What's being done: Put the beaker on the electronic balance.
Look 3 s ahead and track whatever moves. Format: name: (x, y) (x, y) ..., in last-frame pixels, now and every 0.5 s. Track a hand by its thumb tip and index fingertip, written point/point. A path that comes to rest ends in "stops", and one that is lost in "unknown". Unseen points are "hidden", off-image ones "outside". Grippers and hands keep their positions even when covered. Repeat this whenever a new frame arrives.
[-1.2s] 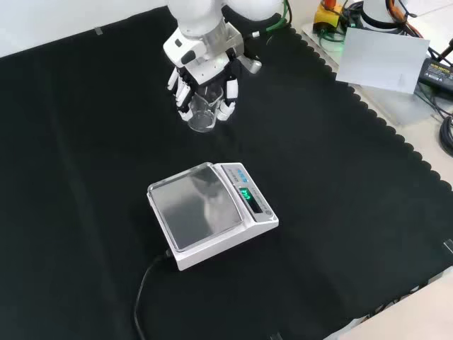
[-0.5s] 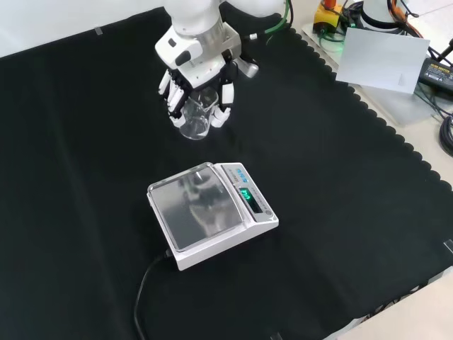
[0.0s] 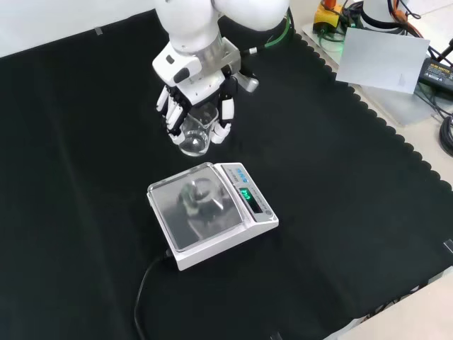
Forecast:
clear glass beaker: (198, 129) (192, 148) (185, 168) (191, 180) (195, 178) stops
white five-fingered robot hand: (214, 140)/(178, 142) (209, 159)/(172, 163) (203, 177)/(166, 184) (210, 190)/(173, 197) (213, 195)/(159, 209) (214, 192)/(151, 205) (214, 180)/(147, 190)

